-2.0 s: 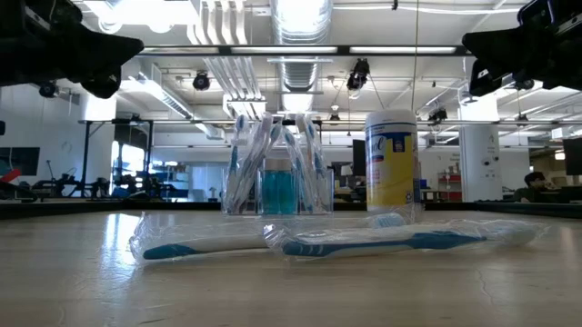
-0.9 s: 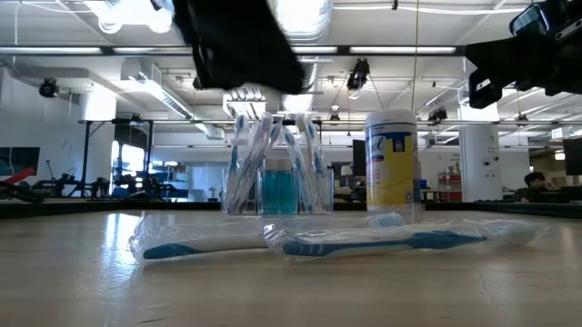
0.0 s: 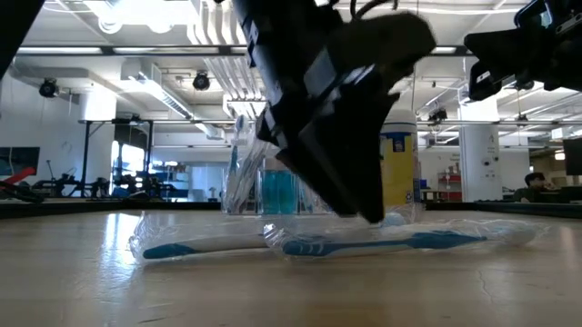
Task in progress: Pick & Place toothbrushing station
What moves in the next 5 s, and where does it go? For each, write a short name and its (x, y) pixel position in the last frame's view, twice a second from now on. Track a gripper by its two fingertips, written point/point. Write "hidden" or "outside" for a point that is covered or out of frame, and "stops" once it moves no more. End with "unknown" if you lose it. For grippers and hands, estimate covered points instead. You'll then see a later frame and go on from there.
wrapped white and blue toothbrush: (276, 239) (276, 239) (280, 231) (271, 148) (248, 36) (230, 48) (212, 61) (237, 93) (253, 128) (252, 151) (251, 155)
robot's left gripper: (358, 209)/(386, 208) (351, 237)/(376, 243) (357, 243)/(363, 246) (338, 169)/(338, 169) outside outside (207, 45)/(207, 45) (259, 50)/(259, 50) (265, 99)/(265, 99) (266, 117)/(266, 117) (259, 128)/(259, 128)

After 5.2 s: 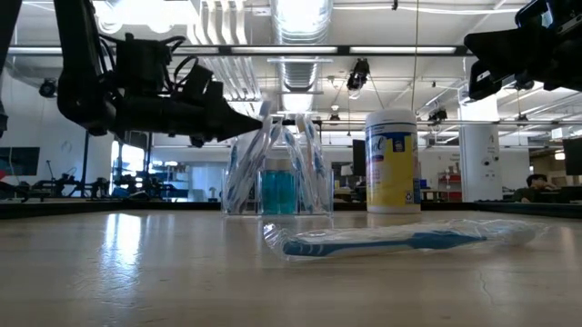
robot's left gripper: (263, 126)/(263, 126) (265, 123)/(265, 123) (256, 137)/(256, 137) (249, 149)/(251, 148) (247, 123)/(249, 120) (216, 25)/(208, 16) outside outside outside outside outside

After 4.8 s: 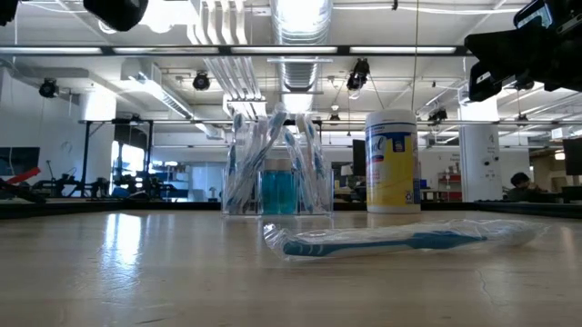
wrapped blue and white toothbrush: (406, 240) (406, 240) (406, 240) (406, 240) (406, 240) (406, 240) (406, 240) (398, 234) (375, 221) (328, 108) (292, 42)
robot's left gripper: outside outside (163, 60)/(163, 60) (152, 109)/(152, 109) (164, 120)/(164, 120) (163, 122)/(163, 121) (162, 122)/(162, 121) (161, 122)/(161, 121) (161, 122)/(161, 120) (170, 85)/(169, 82) (215, 43)/(212, 27)
robot's right gripper: (466, 40)/(466, 41) (466, 40)/(466, 41) (465, 45)/(465, 45) (452, 71)/(452, 72) (453, 62)/(453, 63) (468, 76)/(466, 78) (483, 110)/(445, 126) (512, 236)/(454, 230) (474, 245)/(461, 243) (398, 141)/(397, 141) (337, 56)/(336, 55)

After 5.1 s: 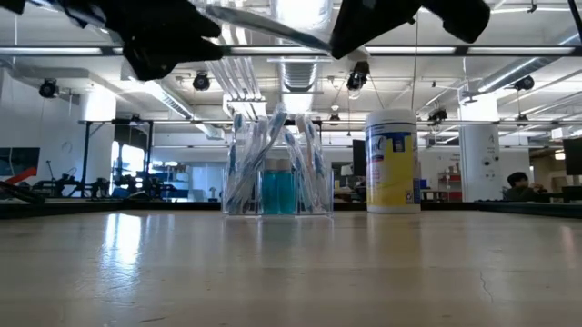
wrapped blue and white toothbrush: (286, 33) (279, 50) (276, 53) (276, 54) (277, 32) (250, 45) (186, 16) hidden hidden (263, 5) (279, 12)
robot's left gripper: (223, 49)/(220, 28) (241, 70)/(243, 42) (250, 73)/(250, 55) (248, 67)/(248, 63) (242, 53)/(241, 49) (225, 64)/(223, 61) outside outside outside outside (268, 1)/outside
robot's right gripper: (336, 58)/(335, 57) (326, 57)/(325, 57) (321, 55)/(320, 55) (321, 55)/(321, 54) (333, 12)/(333, 12) outside outside outside outside outside outside

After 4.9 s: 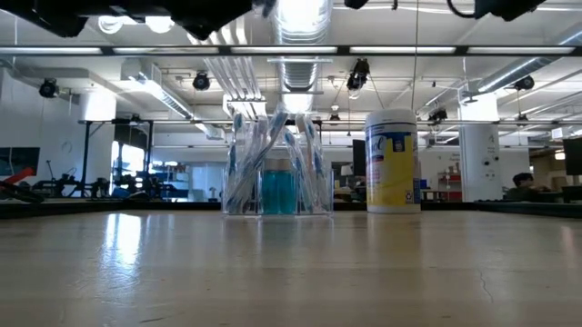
wrapped blue and white toothbrush: (270, 3) (315, 49) (313, 87) (311, 126) (309, 156) (305, 157) stops
robot's left gripper: outside (206, 11)/outside outside outside outside outside outside outside (117, 10)/(117, 10) (120, 13)/(120, 13) (143, 72)/(143, 72)
robot's right gripper: outside (317, 7)/(317, 7) (311, 76)/(312, 77) (307, 131)/(308, 131) (302, 147)/(303, 148) (312, 131)/(315, 136) (353, 71)/(350, 78) (407, 41)/(406, 41) (424, 44)/(424, 44) (451, 52)/(450, 52) (451, 62)/(451, 63)

